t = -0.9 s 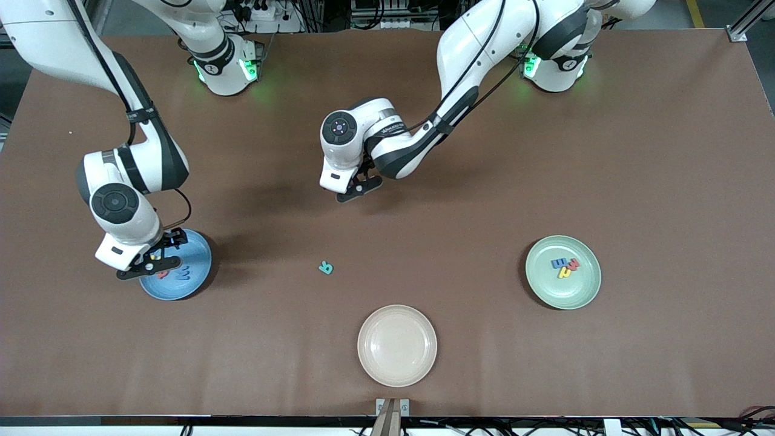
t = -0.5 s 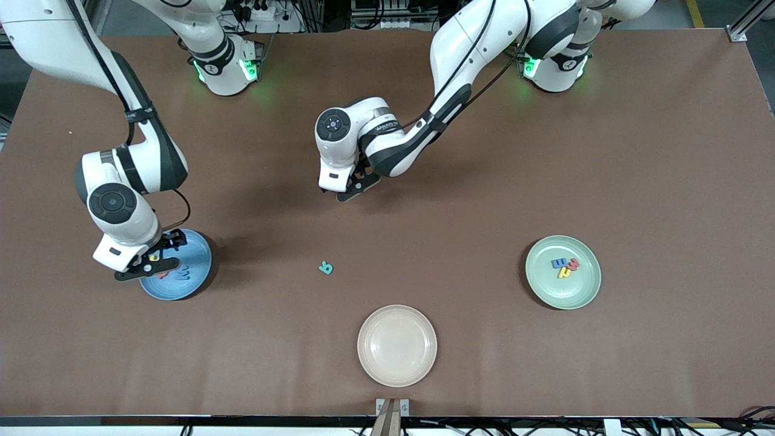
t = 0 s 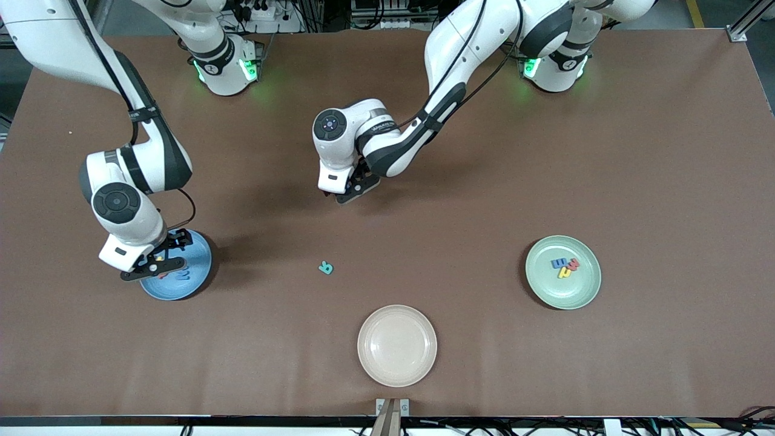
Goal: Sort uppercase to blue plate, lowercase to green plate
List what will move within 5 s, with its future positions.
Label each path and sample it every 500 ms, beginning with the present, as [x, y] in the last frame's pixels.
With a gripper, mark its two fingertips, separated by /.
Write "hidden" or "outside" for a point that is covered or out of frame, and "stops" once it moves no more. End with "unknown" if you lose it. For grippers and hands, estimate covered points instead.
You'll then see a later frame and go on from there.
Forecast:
robot's left gripper: [335, 192]/[359, 178] [336, 191]/[357, 178] [339, 193]/[358, 182] [341, 192]/[355, 184] [348, 199]/[355, 195] [375, 223]/[384, 220] [454, 229]/[465, 227] [534, 235]/[546, 235] [573, 247]/[584, 249] stops
robot's right gripper: [143, 257]/[180, 248] [175, 249]/[210, 241] [178, 249]/[213, 242] [161, 256]/[200, 253] [180, 254]/[219, 252] [230, 269]/[267, 261] [269, 282]/[298, 262] [299, 280]/[324, 258] [303, 282]/[326, 260] [311, 282]/[333, 260] [312, 281]/[336, 260]

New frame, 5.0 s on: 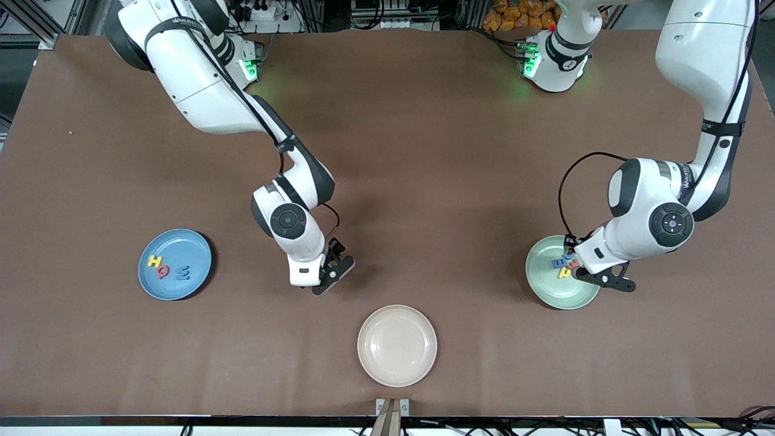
robot's left gripper: [570, 252]/[585, 256] [565, 255]/[601, 261] [587, 234]/[631, 238] [621, 214]/[672, 217] [637, 189]/[693, 191] [647, 173]/[702, 174] [645, 161]/[697, 161] [669, 135]/[725, 134] stops
robot's right gripper: [313, 281]/[336, 260] [314, 281]/[333, 265] [316, 280]/[323, 273] [275, 283]/[285, 278] [201, 268]/[212, 265] [150, 256]/[162, 254] [136, 257]/[170, 251] [104, 241]/[144, 236] [50, 201]/[98, 199] [6, 160]/[60, 157] [18, 158]/[69, 155]

